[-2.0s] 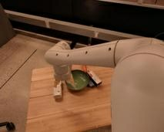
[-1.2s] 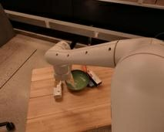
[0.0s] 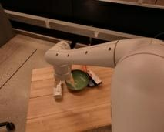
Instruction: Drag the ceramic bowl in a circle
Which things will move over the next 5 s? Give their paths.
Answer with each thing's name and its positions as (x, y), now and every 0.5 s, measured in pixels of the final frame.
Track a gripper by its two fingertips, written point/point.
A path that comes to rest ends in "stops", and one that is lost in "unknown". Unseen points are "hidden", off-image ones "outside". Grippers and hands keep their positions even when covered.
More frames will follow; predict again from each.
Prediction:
green ceramic bowl: (77, 80) (77, 80) (77, 80) (77, 80) (77, 80) (77, 80) (77, 80) (76, 81) (74, 82) (74, 84) (75, 85)
robot's right gripper: (57, 87)/(73, 85) (61, 77)/(76, 75) (64, 71)/(79, 69) (72, 77)/(86, 75) (78, 79)/(91, 80) (78, 80)/(92, 81) (81, 85)/(94, 86) (78, 86)/(91, 88) (82, 89)/(86, 89) (82, 85)/(83, 85) (87, 86)/(88, 86)

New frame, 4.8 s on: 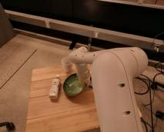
green ceramic bowl: (75, 85) (76, 85) (73, 82) (66, 82) (75, 87) (79, 88) (76, 85) (71, 82) (71, 86) (75, 87) (75, 86)
small white bottle: (55, 88) (55, 88) (55, 88) (51, 88) stops
robot's right gripper: (85, 86)/(86, 86) (87, 85)/(88, 85) (83, 80)/(84, 80) (77, 82)/(78, 82) (85, 88)/(86, 88) (93, 86)/(94, 86) (89, 82)/(89, 82) (82, 81)/(83, 81) (81, 83)/(82, 82) (88, 85)/(89, 85) (90, 84)/(91, 83)

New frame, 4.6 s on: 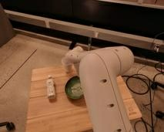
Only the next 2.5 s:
green ceramic bowl: (77, 88) (75, 86) (73, 84) stops
robot's right gripper: (88, 85)/(89, 85) (90, 83)/(90, 83) (83, 81)/(84, 81) stops

